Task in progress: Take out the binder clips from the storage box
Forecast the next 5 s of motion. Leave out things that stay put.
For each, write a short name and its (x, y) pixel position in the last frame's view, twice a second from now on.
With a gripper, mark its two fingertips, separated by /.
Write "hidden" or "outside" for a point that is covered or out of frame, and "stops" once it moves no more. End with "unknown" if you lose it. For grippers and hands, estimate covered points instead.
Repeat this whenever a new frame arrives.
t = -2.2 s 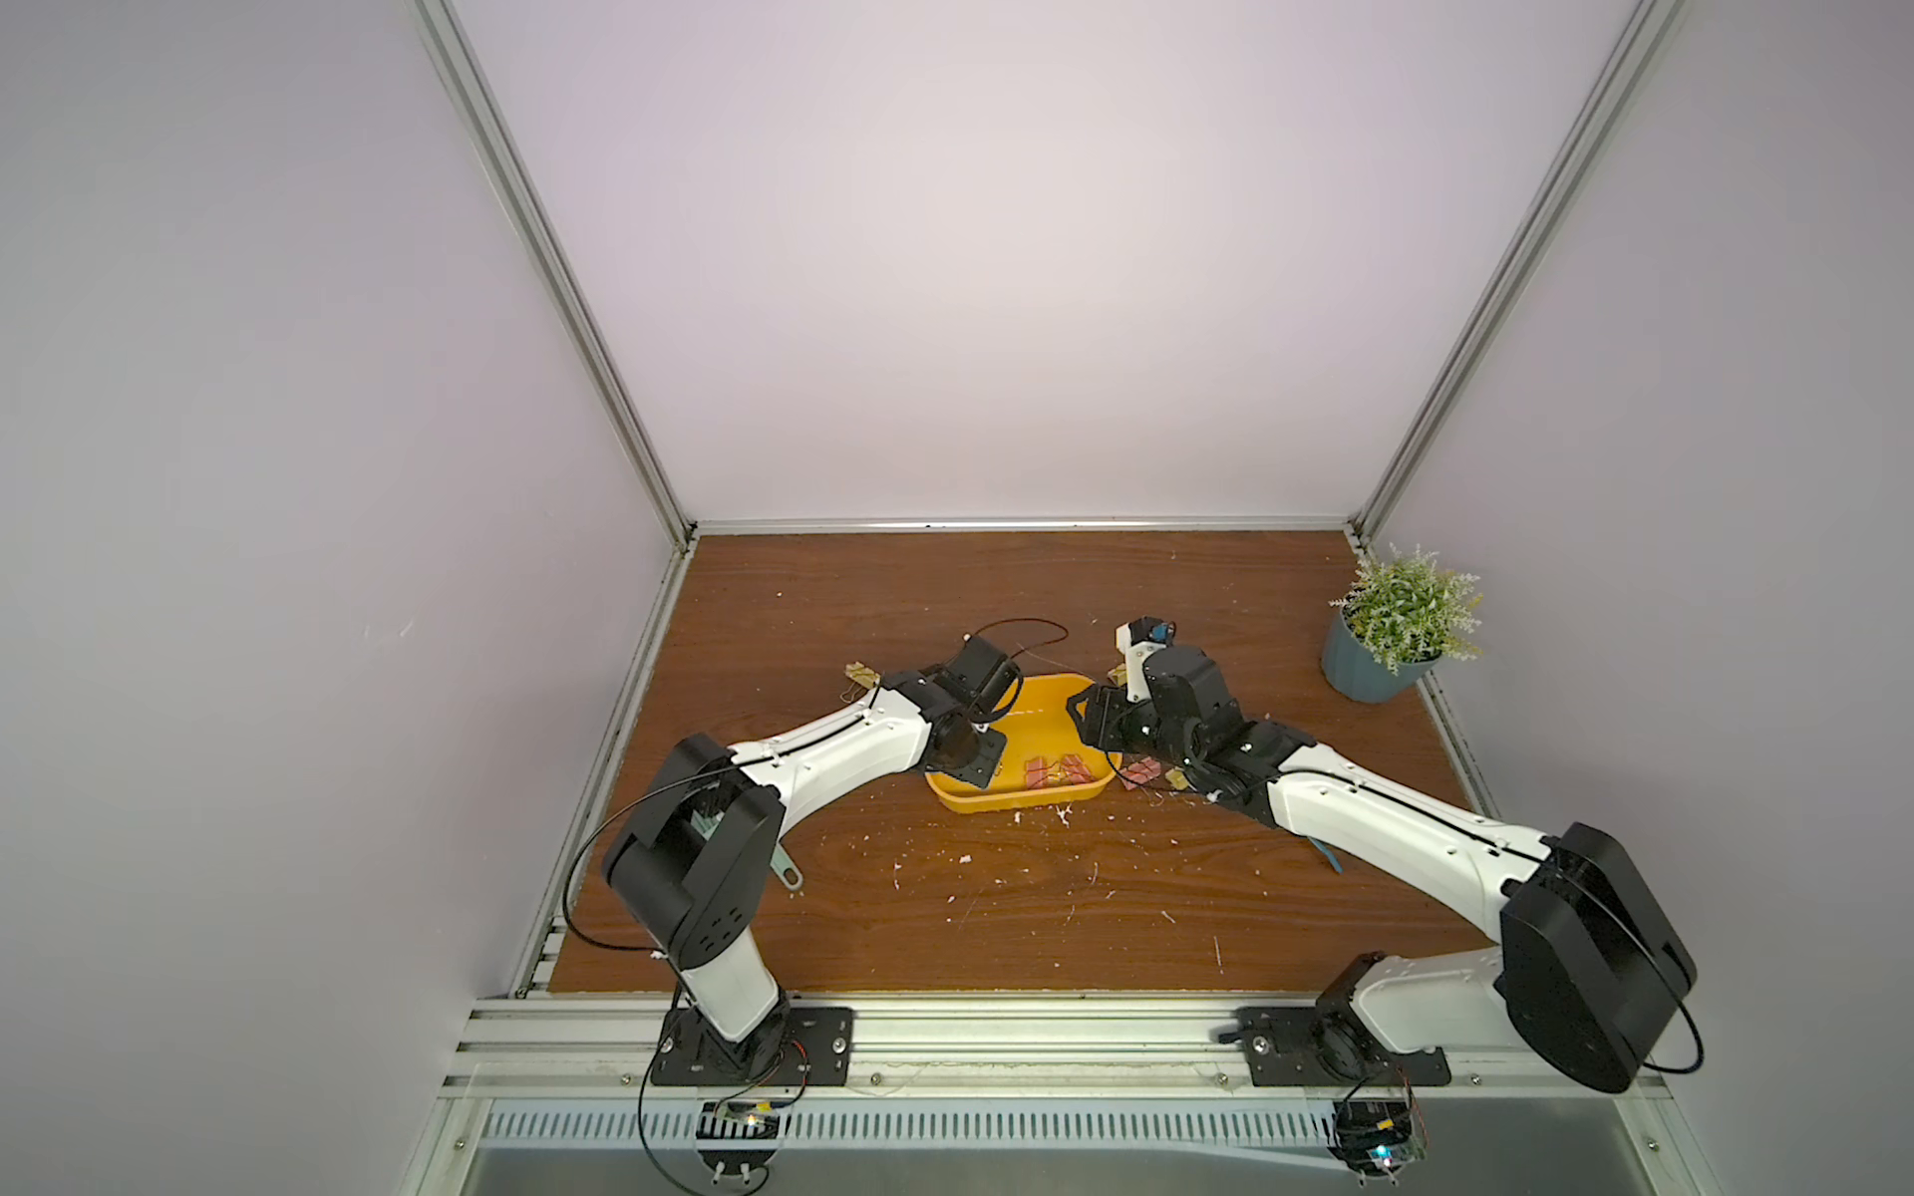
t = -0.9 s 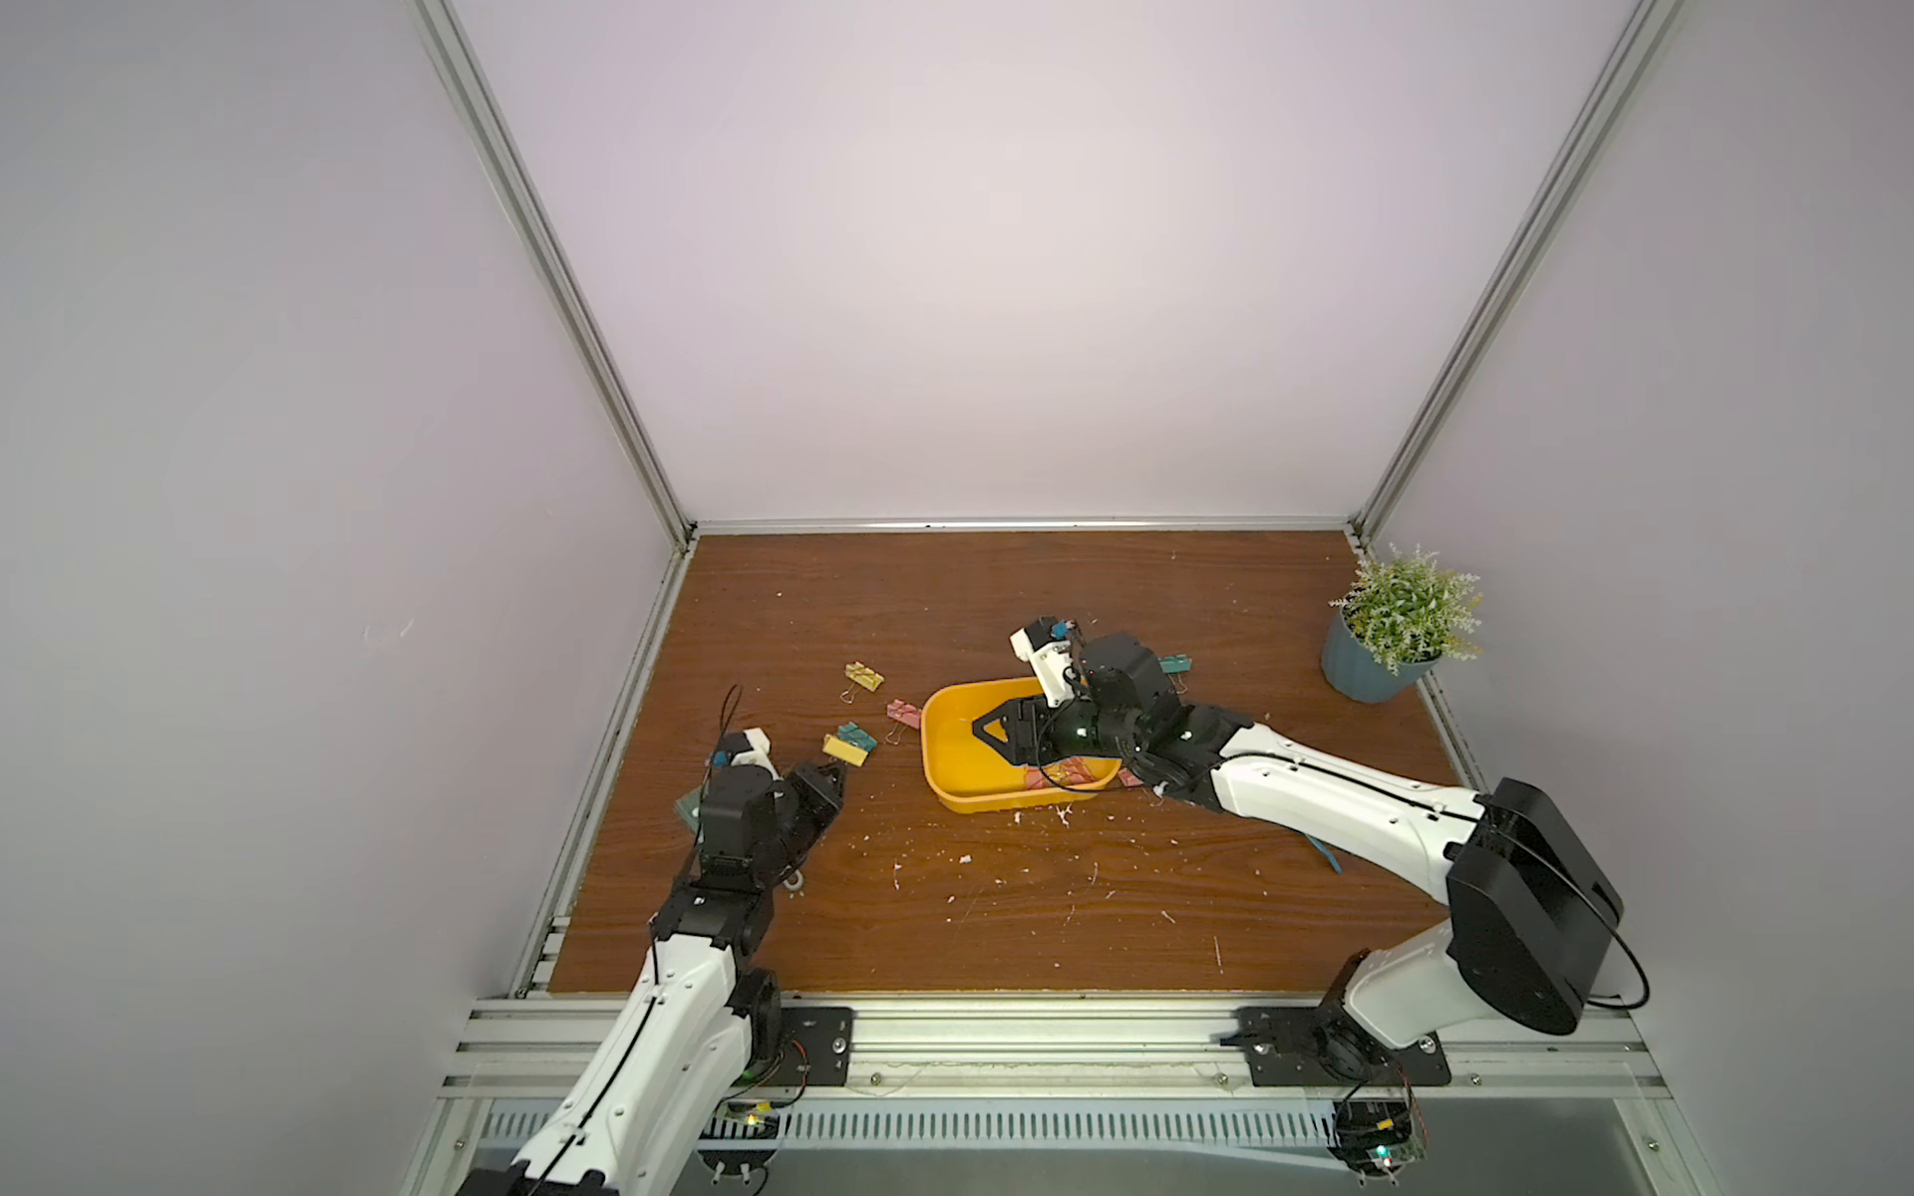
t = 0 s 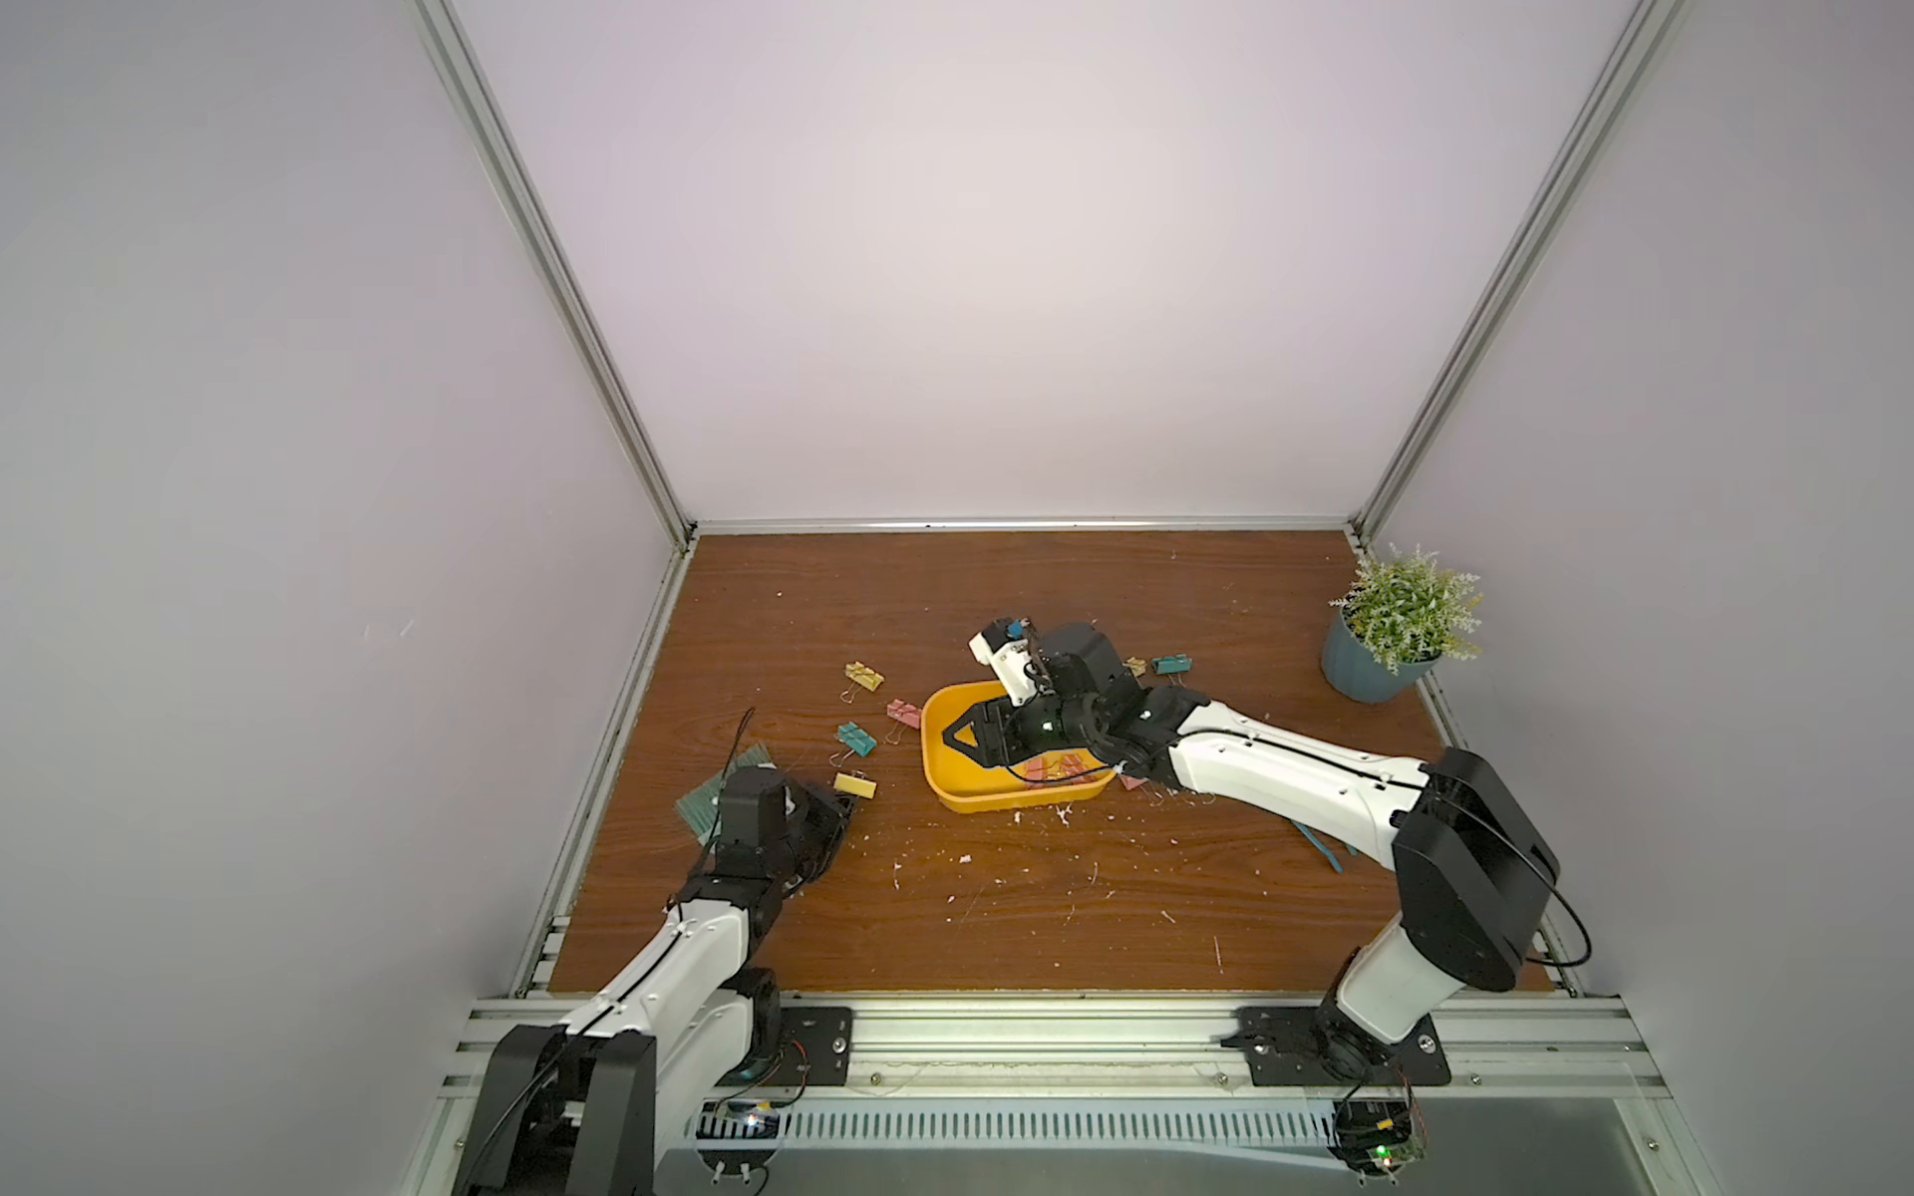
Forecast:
pink binder clip: (1038, 771) (1038, 771) (1038, 771) (1038, 771) hidden hidden hidden hidden (956, 706) (898, 729) (881, 768)
left gripper: (837, 786)/(852, 798) (815, 787)/(836, 814) (822, 749)/(854, 777) (944, 716)/(964, 750) (1055, 740)/(1056, 778) (1056, 755)/(1054, 784) (1050, 759)/(1047, 777) (1038, 739)/(1038, 756) (941, 711)/(953, 725) (880, 739)/(894, 751) (863, 773)/(875, 785)
right gripper: (969, 762)/(942, 730) (973, 771)/(947, 740) (1036, 749)/(1016, 713) (1089, 745)/(1075, 711) (1103, 755)/(1091, 723) (1106, 753)/(1094, 721) (1106, 753)/(1092, 721) (1104, 753)/(1088, 721) (1088, 751)/(1069, 716) (1040, 762)/(1016, 730) (1008, 779)/(984, 747)

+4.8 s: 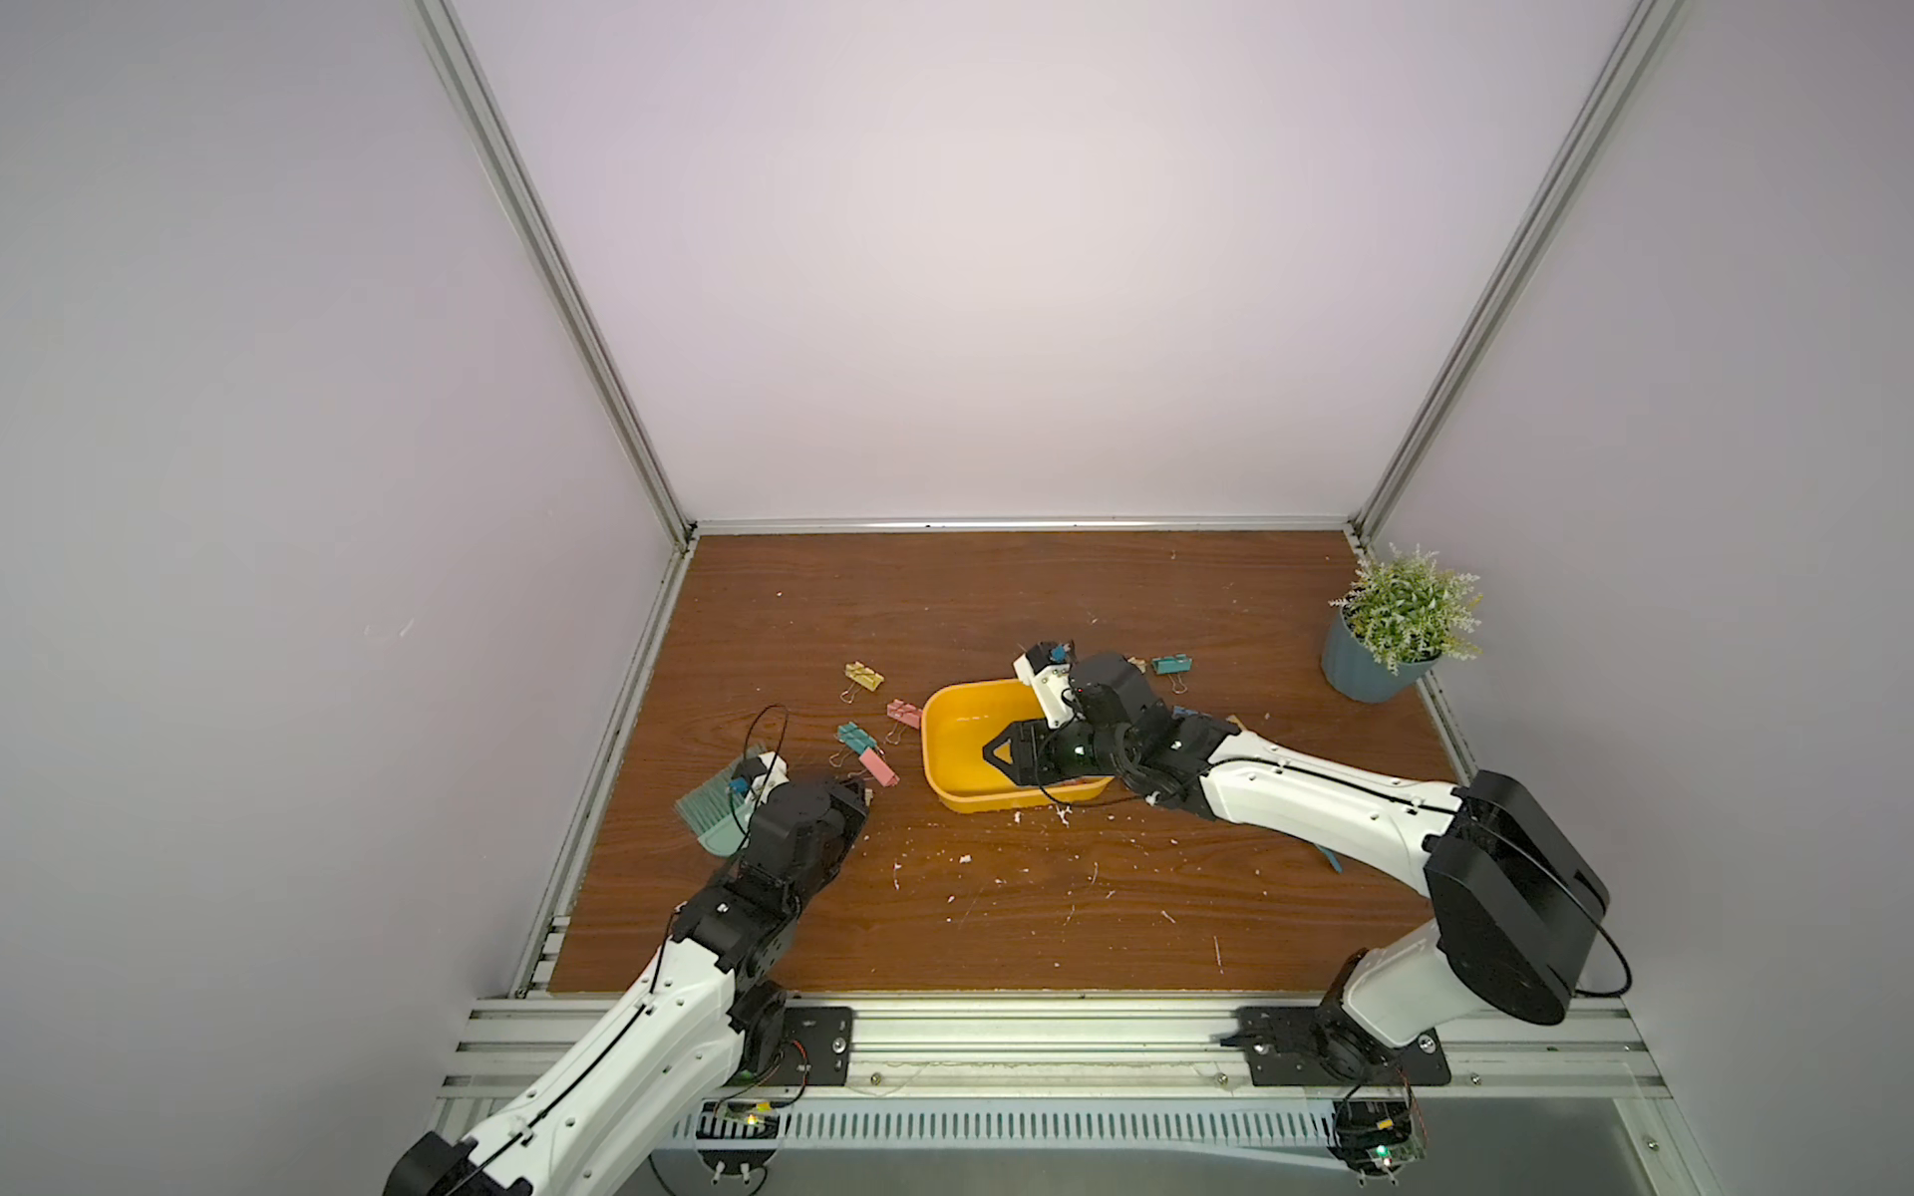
left gripper: (858, 774)/(870, 786) (873, 771)/(885, 783) (876, 779)/(888, 791) (876, 786)/(888, 798) (867, 789)/(900, 816) (885, 715)/(913, 747) (1002, 709)/(1014, 745) (989, 711)/(1001, 747) (979, 712)/(991, 747) stops
right gripper: (1008, 780)/(984, 747) (1008, 777)/(984, 747) (1002, 768)/(979, 736) (1005, 768)/(981, 736) (1008, 771)/(984, 739) (1038, 751)/(1014, 716) (1074, 762)/(1059, 733) (1061, 775)/(1048, 750) (1056, 778)/(1046, 761) (1058, 768)/(1049, 755) (1068, 753)/(1064, 739)

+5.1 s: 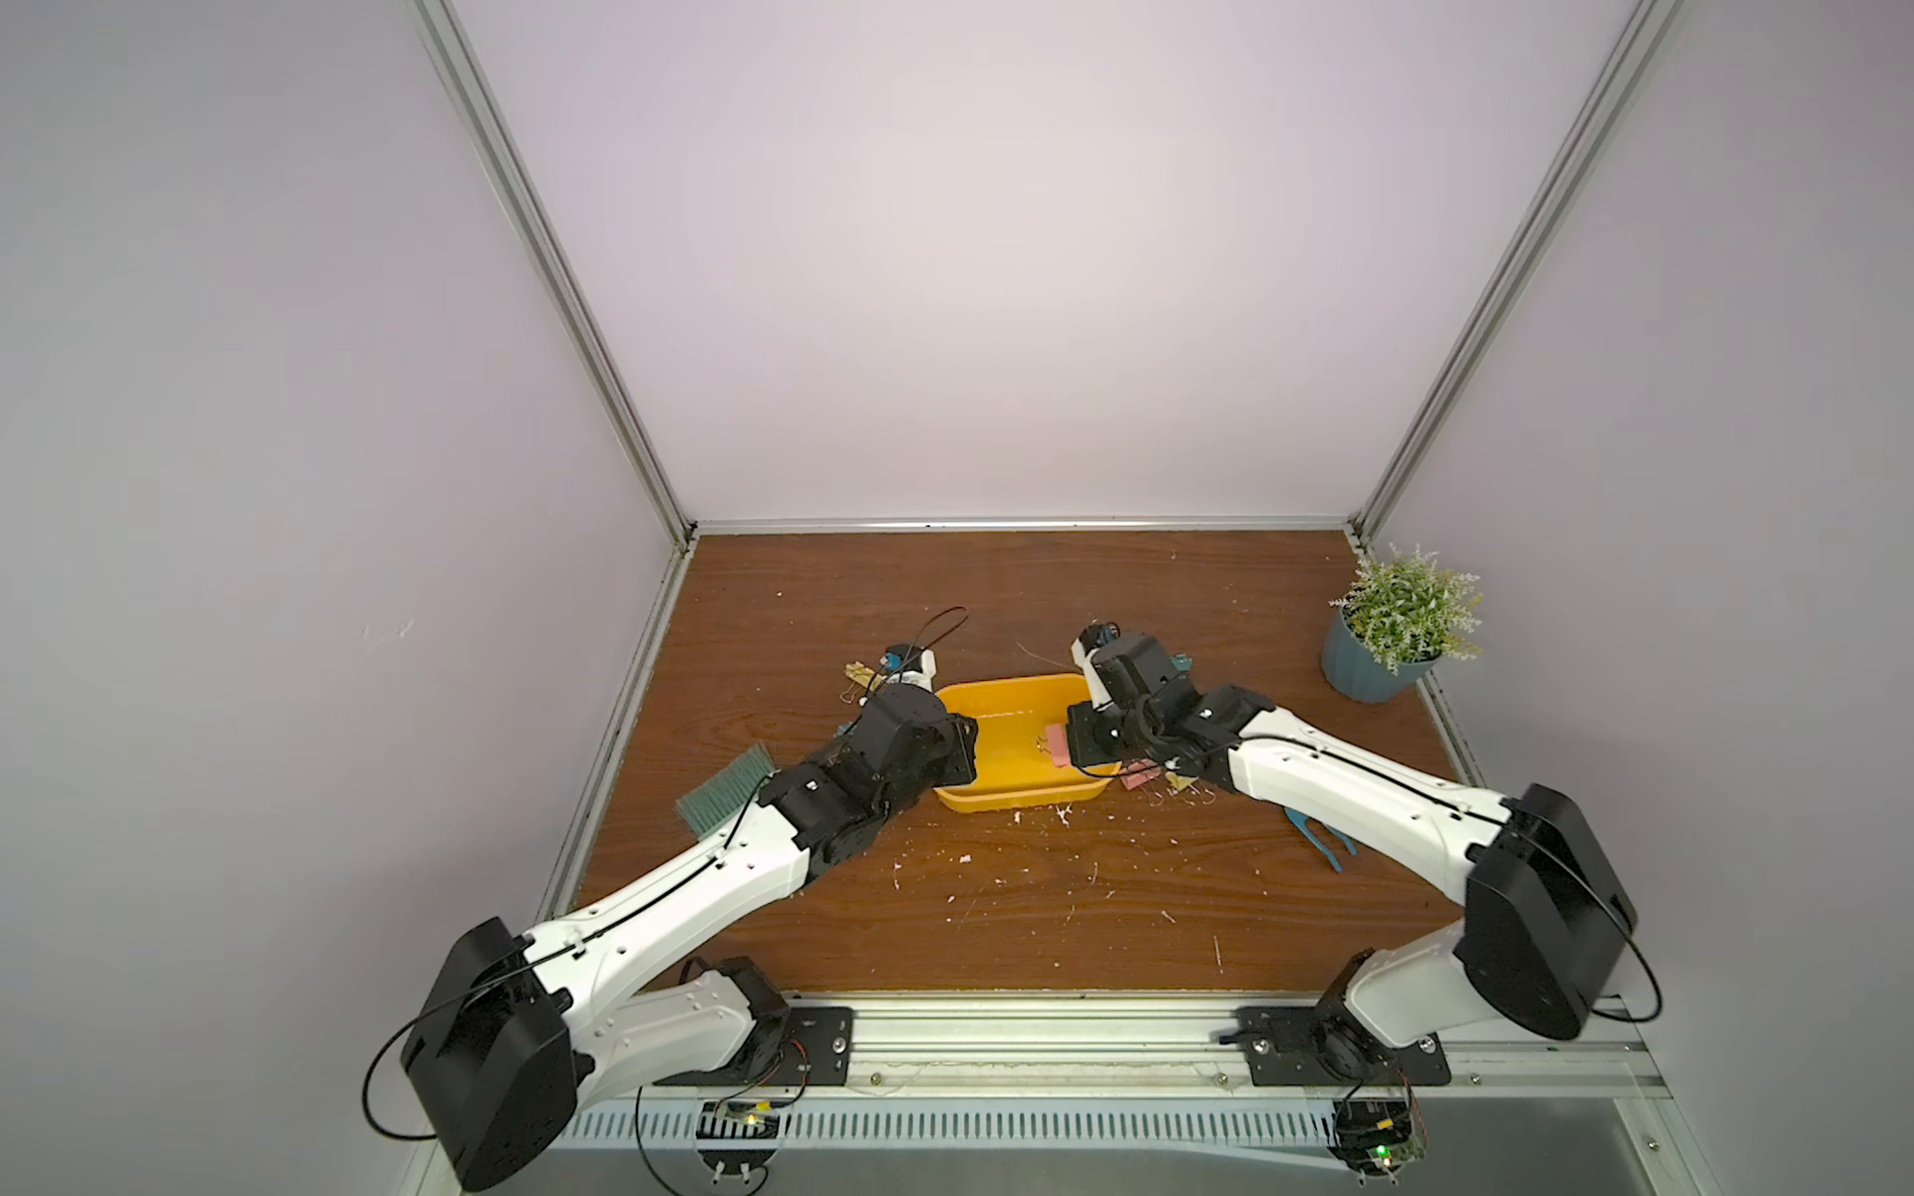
pink binder clip: (1056, 745) (997, 798) (939, 852) hidden hidden hidden (915, 837) stops
left gripper: (963, 715)/(978, 750) (909, 706)/(929, 744) (856, 697)/(881, 738) (828, 694)/(855, 738) (817, 694)/(843, 742) (817, 694)/(843, 742) (828, 691)/(852, 739) (898, 696)/(912, 746) (924, 694)/(936, 747) (772, 706)/(860, 709) (730, 713)/(838, 709)
right gripper: (1071, 750)/(1068, 736) (1006, 804)/(1003, 788) (941, 858)/(938, 840) (912, 867)/(914, 851) (906, 846)/(918, 834) (900, 852)/(921, 828) (966, 795)/(1008, 736) (1121, 755)/(1120, 701) (1173, 745)/(1174, 696) (1238, 716)/(1332, 718) (1248, 704)/(1358, 721)

